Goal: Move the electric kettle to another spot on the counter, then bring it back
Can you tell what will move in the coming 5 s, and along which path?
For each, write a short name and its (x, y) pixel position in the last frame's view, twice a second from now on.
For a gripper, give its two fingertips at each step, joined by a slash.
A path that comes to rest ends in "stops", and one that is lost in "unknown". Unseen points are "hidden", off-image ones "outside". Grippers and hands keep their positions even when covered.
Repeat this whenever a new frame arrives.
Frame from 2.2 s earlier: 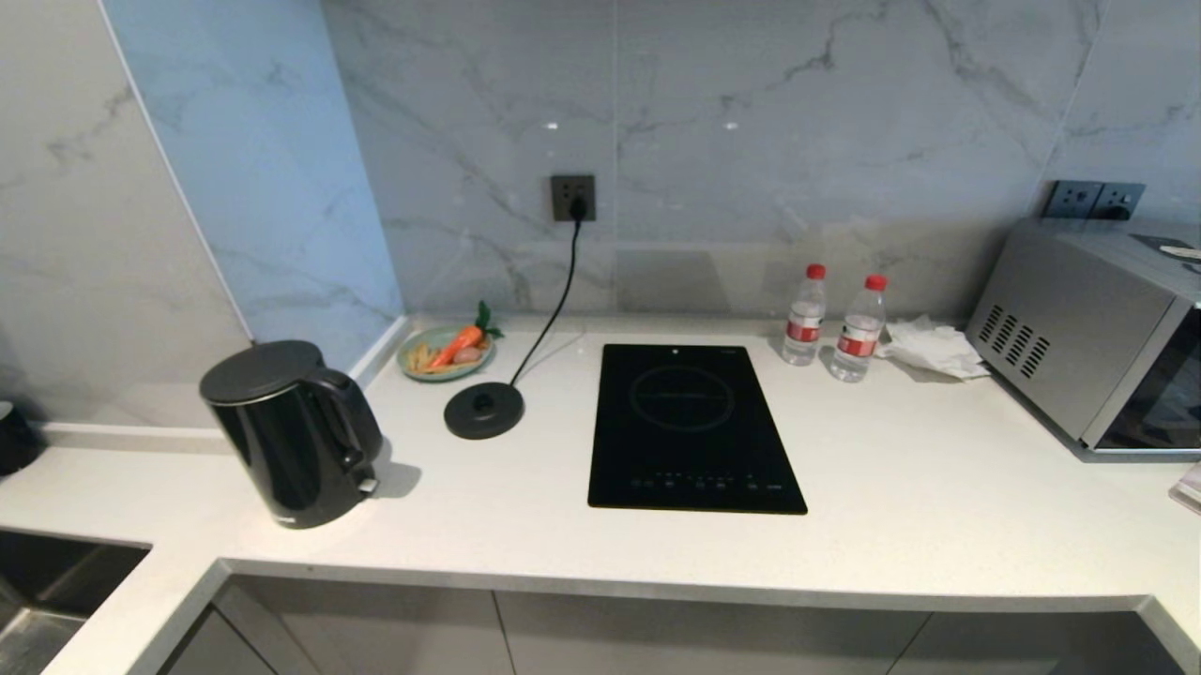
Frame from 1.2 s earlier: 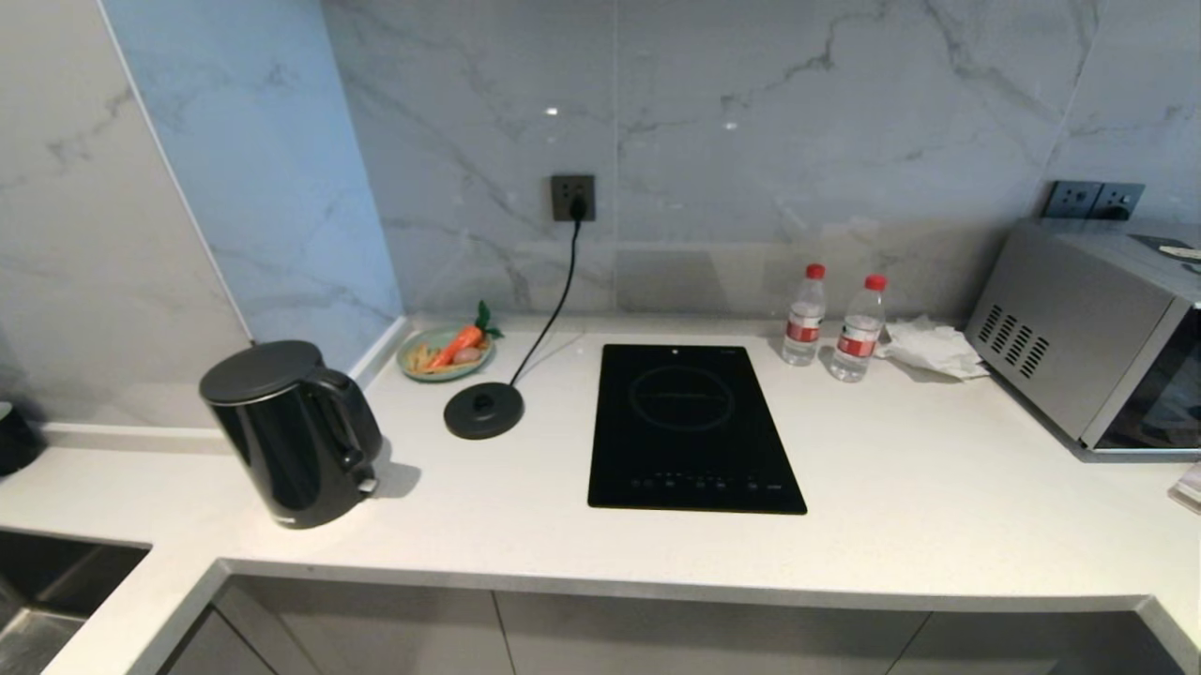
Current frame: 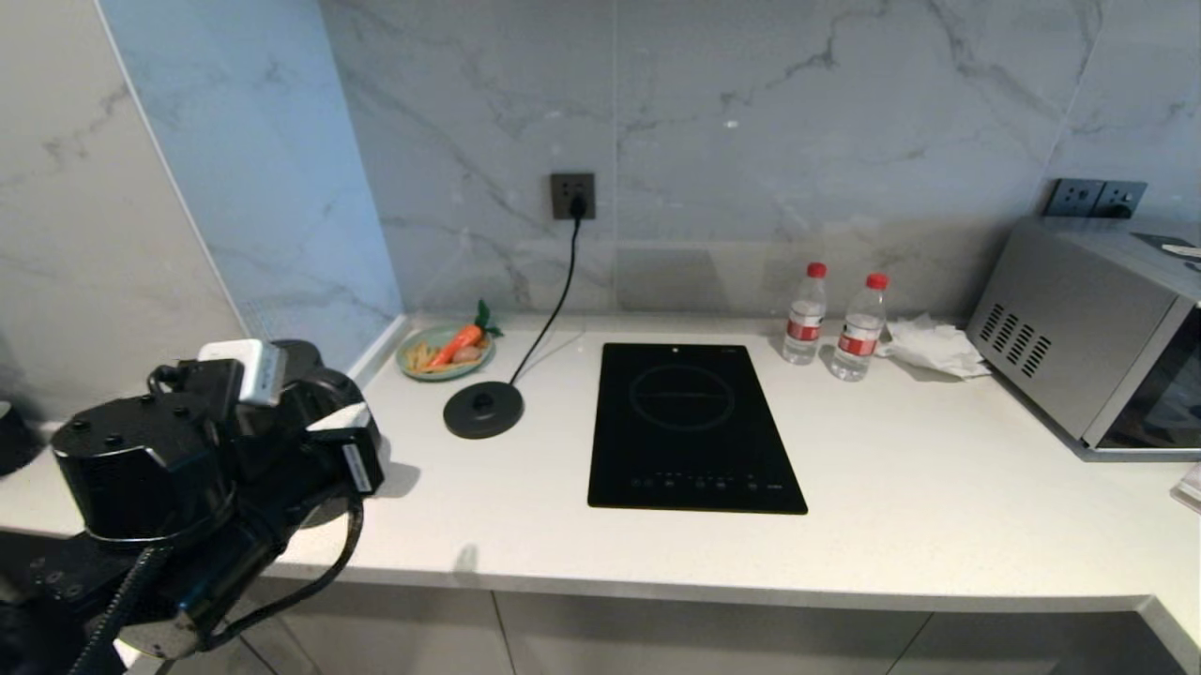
black electric kettle: (295, 433) (295, 433) (286, 444) (276, 456) (267, 466) stops
robot's left gripper: (355, 407)/(358, 406) (371, 455)/(374, 455) (371, 464)/(374, 463) (367, 471)/(370, 471) (361, 477)/(364, 477) (369, 462)/(372, 462) (325, 495)/(381, 489) (313, 460)/(391, 450) (288, 455)/(375, 442) (309, 431)/(395, 419) (308, 423)/(391, 404)

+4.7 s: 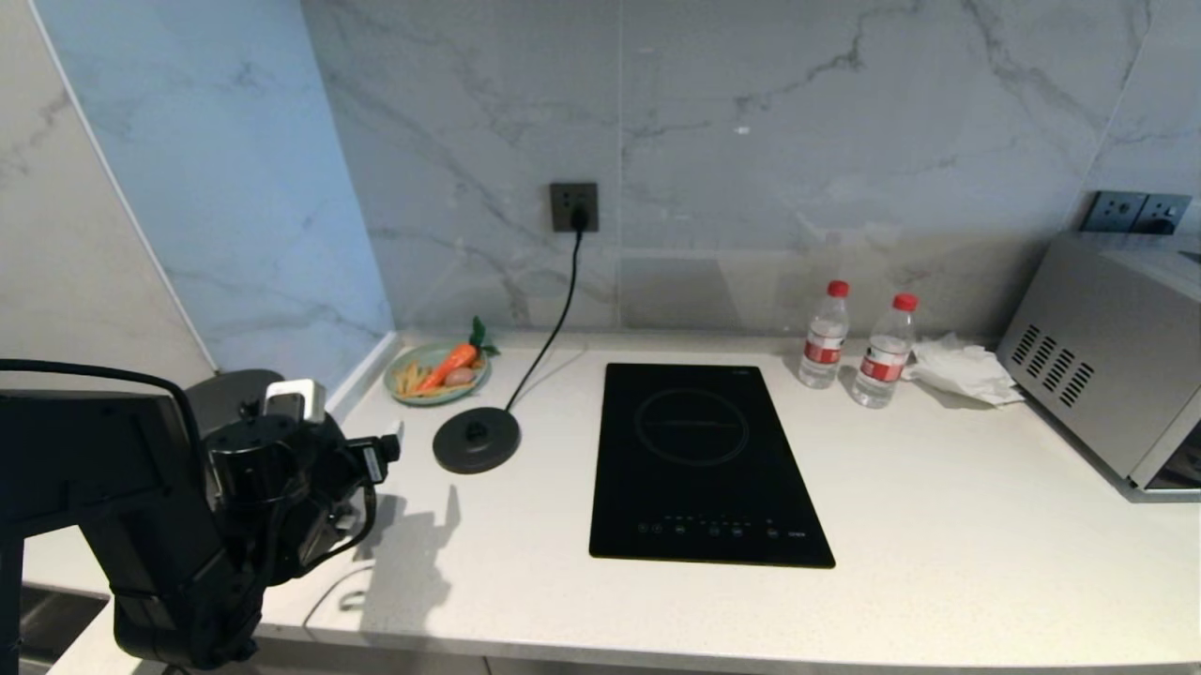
black electric kettle: (259, 474) (264, 471) (267, 469) (270, 468) (273, 467) (281, 471) (302, 476) (332, 456) (357, 421) (383, 407) (394, 409)
robot's left gripper: (311, 432)/(395, 418) (310, 419)/(393, 400) (300, 412)/(385, 391) (321, 404)/(364, 394) (334, 402)/(352, 398) (341, 398)/(360, 394) (365, 393)/(385, 389) (402, 377)/(421, 374) (430, 342)/(449, 341) (451, 332)/(470, 331) (459, 328)/(478, 327)

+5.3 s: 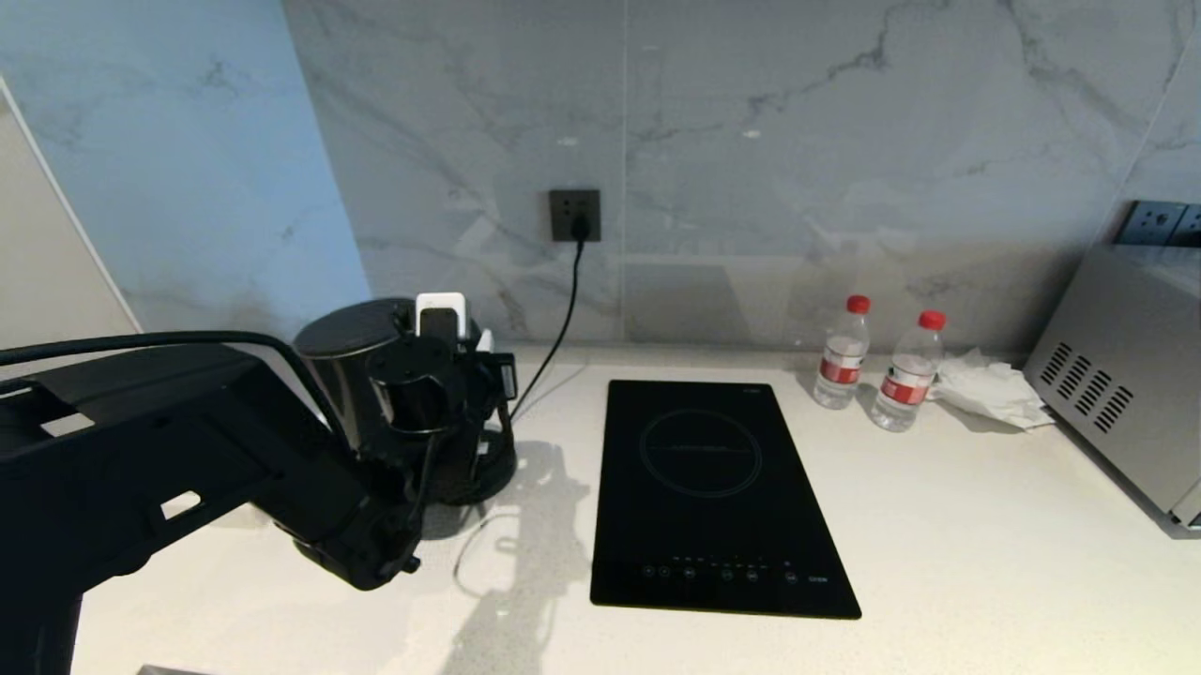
black electric kettle: (400, 411) (427, 403) (443, 400) (457, 405) stops
robot's left gripper: (462, 329)/(481, 328) (486, 336)/(504, 335) (504, 331)/(521, 330) (514, 347)/(531, 346) (519, 346)/(535, 346) (527, 347)/(543, 347) (517, 351)/(540, 350) (499, 371)/(555, 372) (480, 409)/(551, 411) (541, 455)/(620, 466) (571, 470)/(648, 474)

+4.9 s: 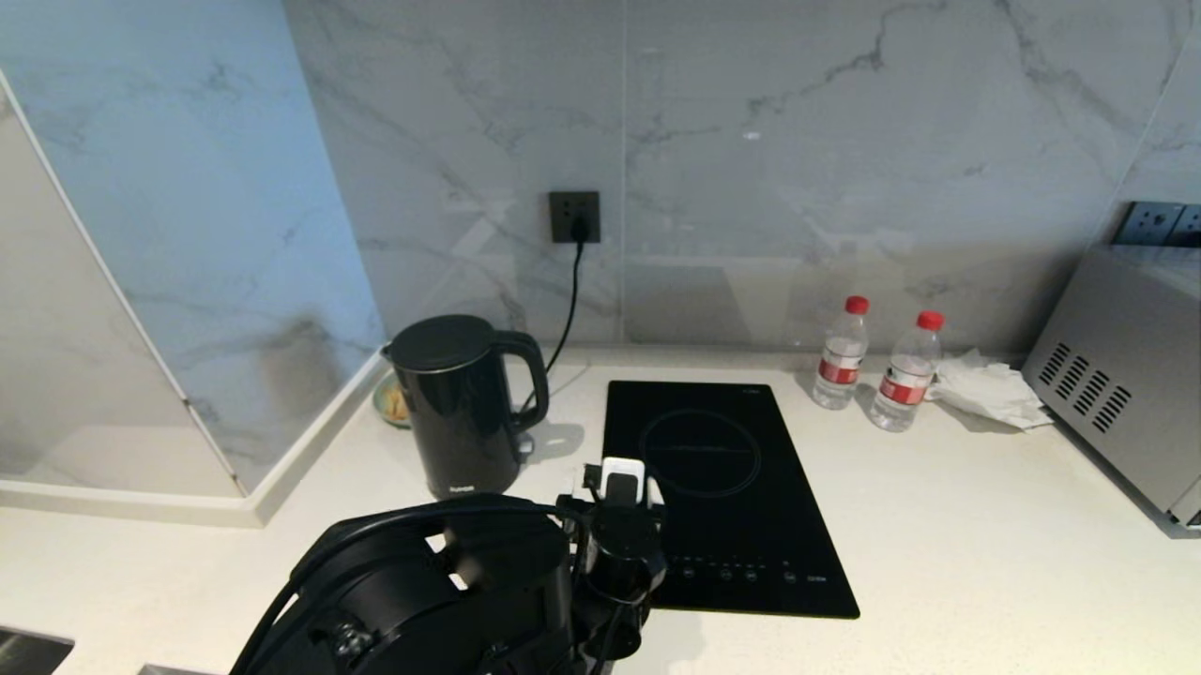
robot's left gripper: (569, 469)/(646, 475) (597, 485)/(675, 484) (638, 455)/(716, 452) (609, 430)/(680, 423) (579, 432)/(647, 426) (563, 424)/(629, 416) (546, 420)/(612, 411) (537, 422)/(602, 413) (530, 426)/(594, 417) stops

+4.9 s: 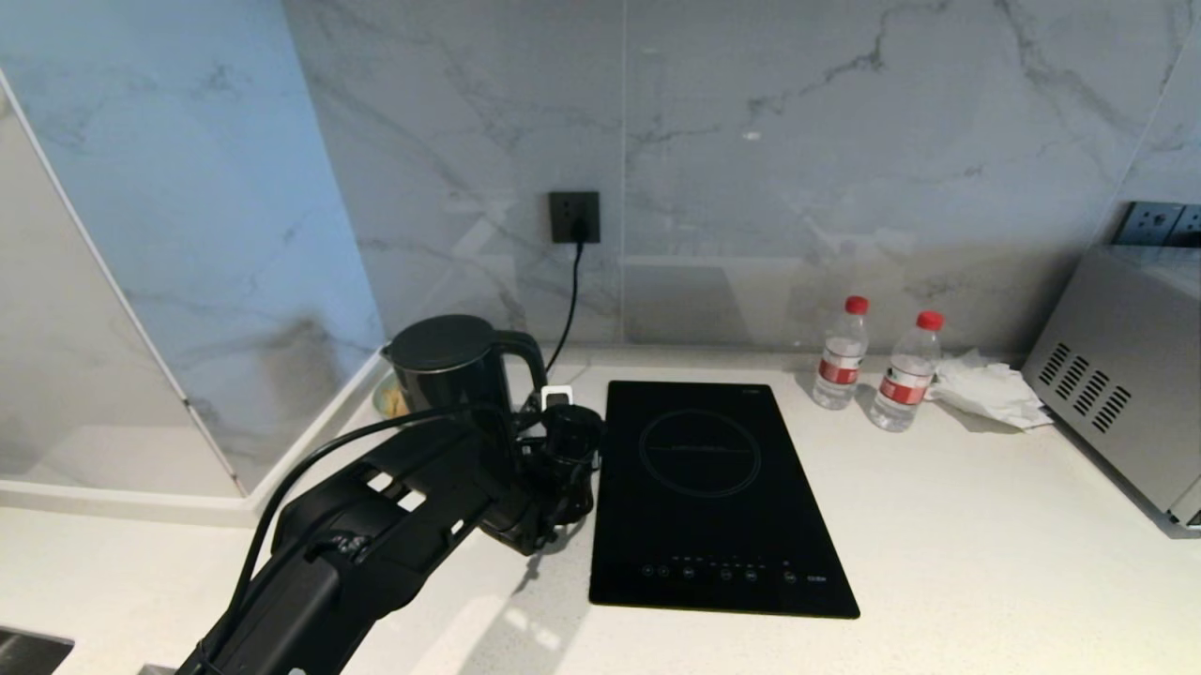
robot's left gripper: (525, 429)/(589, 423) (524, 432)/(588, 429) (547, 427)/(614, 423) (536, 444)/(602, 450) (536, 449)/(601, 460) (537, 457)/(602, 470) (539, 451)/(604, 465) (541, 448)/(606, 458) (531, 459)/(596, 459) (534, 448)/(599, 443) (530, 444)/(594, 437)

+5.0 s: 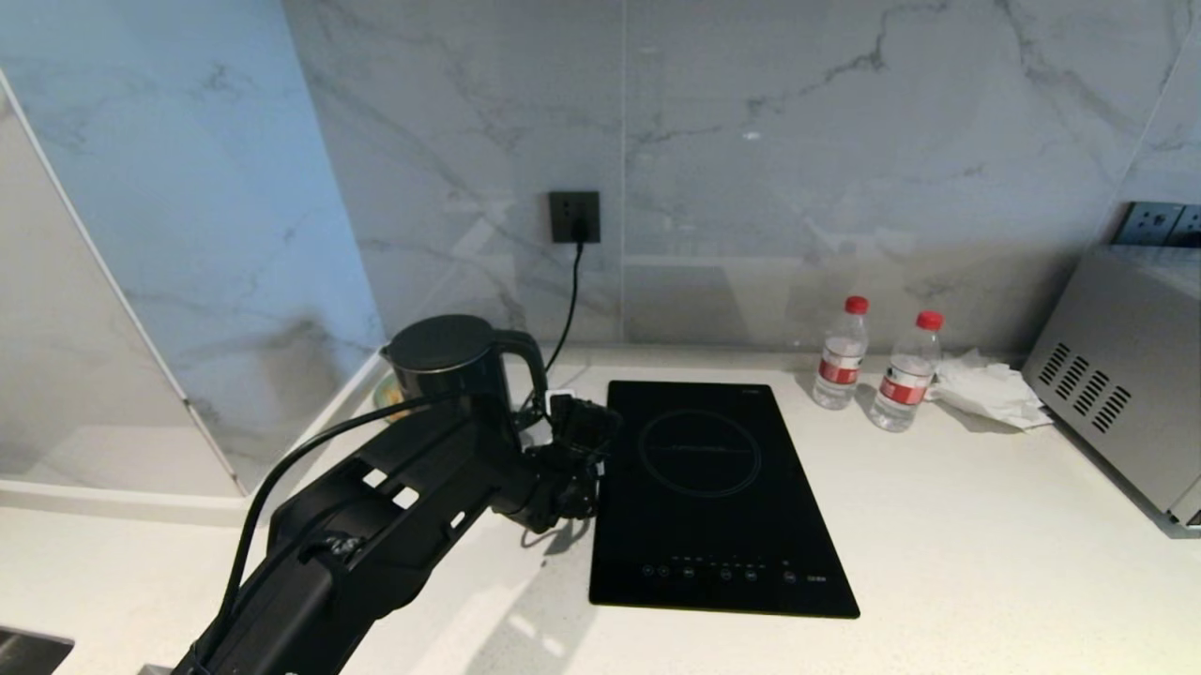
robot's left gripper: (530, 444)/(594, 437) (538, 468)/(605, 465) (543, 466)/(617, 460) (530, 437)/(607, 427) (534, 387)/(611, 376) (516, 357)/(589, 347) (508, 356)/(579, 346) (507, 353)/(577, 343) (492, 352)/(561, 341) (491, 353)/(559, 341) (502, 352)/(543, 345)

